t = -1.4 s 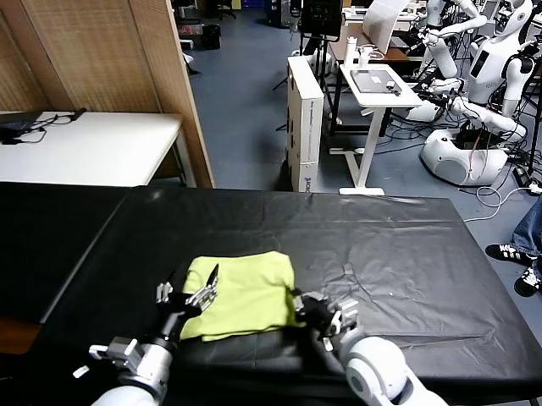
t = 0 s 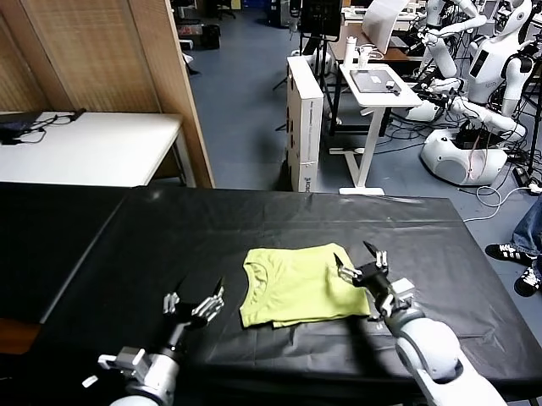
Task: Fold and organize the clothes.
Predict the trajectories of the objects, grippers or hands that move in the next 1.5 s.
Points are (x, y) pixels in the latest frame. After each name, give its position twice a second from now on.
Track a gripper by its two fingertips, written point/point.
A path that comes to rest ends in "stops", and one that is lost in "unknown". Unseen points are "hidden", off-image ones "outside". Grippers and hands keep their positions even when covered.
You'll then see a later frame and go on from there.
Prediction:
robot's left gripper: (191, 273)/(226, 275) (189, 282)/(224, 283) (178, 281)/(214, 281) (154, 297)/(193, 298)
robot's right gripper: (368, 245)/(337, 256) (360, 255)/(332, 267) (387, 226)/(355, 234) (433, 259)/(393, 264)

